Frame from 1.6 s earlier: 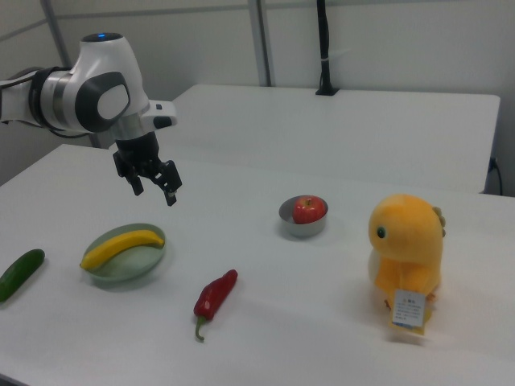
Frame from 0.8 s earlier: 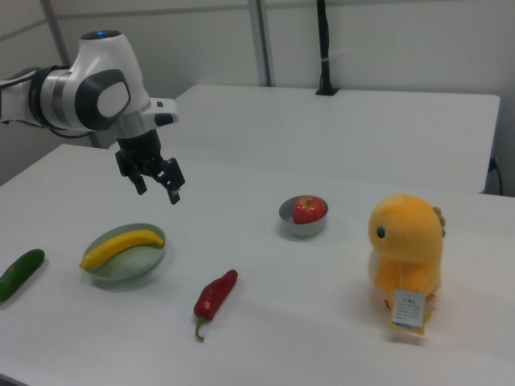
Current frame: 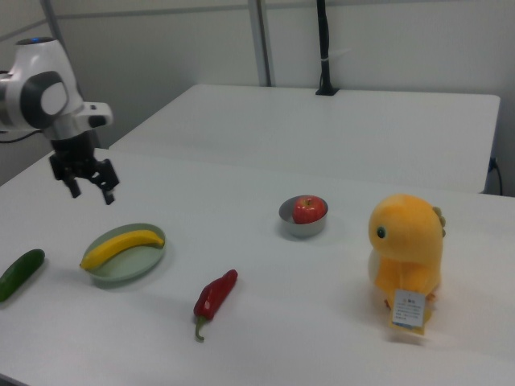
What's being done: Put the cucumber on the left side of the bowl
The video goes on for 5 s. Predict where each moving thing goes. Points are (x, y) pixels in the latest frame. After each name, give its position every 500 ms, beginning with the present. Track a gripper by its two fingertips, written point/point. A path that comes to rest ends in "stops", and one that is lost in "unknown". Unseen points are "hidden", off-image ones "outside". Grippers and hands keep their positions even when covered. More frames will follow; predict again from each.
green cucumber: (19, 274) (19, 274) (19, 274) (20, 275) (21, 275) (28, 268) (50, 245) (71, 222) (84, 215) (96, 208) (112, 206)
gripper: (109, 203)/(78, 197) (48, 223)/(20, 215) (19, 247)/outside (17, 265)/outside (31, 273)/(6, 267) (38, 274)/(25, 271) (49, 262)/(37, 259) (87, 222)/(76, 218) (103, 207)/(92, 203) (112, 205)/(101, 200) (119, 205)/(109, 200)

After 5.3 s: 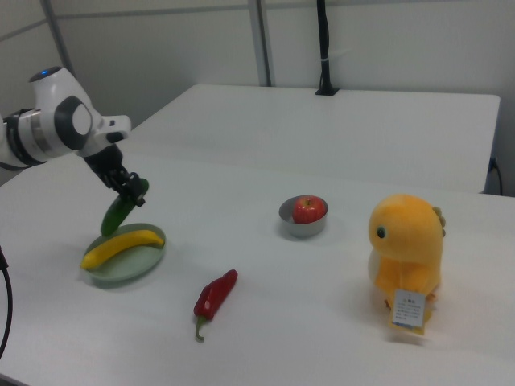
green cucumber: (124, 207) (171, 195) (208, 192) (232, 200) (249, 209) (258, 219) (266, 229) (263, 230) (261, 231) (263, 231) (266, 231)
gripper: (141, 205)/(129, 201) (190, 195)/(178, 191) (229, 185)/(217, 182) (253, 191)/(240, 190) (264, 196)/(250, 196) (273, 199)/(260, 198) (277, 197)/(251, 196) (275, 191)/(249, 191) (245, 182)/(221, 179) (203, 179)/(179, 171) (162, 182)/(137, 172)

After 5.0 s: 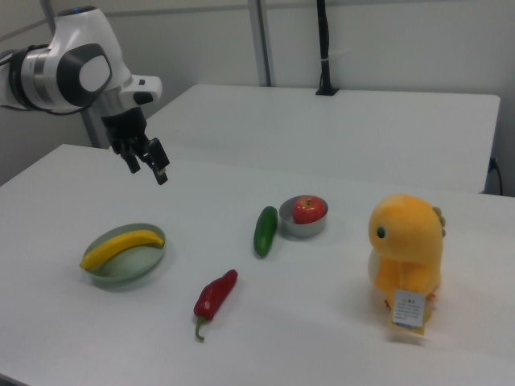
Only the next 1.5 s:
gripper: (162, 182)/(137, 172) (154, 189)/(129, 178) stops

